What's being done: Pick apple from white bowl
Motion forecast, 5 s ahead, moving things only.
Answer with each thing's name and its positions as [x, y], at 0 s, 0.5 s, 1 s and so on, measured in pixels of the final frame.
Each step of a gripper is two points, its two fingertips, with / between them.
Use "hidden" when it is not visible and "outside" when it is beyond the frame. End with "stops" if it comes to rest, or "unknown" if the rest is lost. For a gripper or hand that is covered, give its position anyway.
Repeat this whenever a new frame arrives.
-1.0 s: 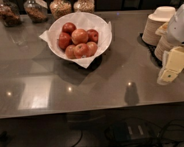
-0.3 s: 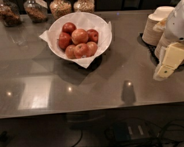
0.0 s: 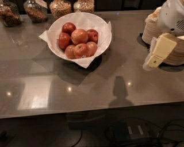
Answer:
robot gripper with yellow fingers: [146, 68]/[147, 20] [130, 53]/[137, 10] [115, 41]/[129, 4] [99, 36]/[110, 4] [90, 34]/[99, 3] [86, 36]/[97, 7] [79, 39]/[92, 12] [74, 40]/[87, 16] [72, 42]/[86, 20] [72, 43]/[84, 23] [72, 43]/[82, 27]

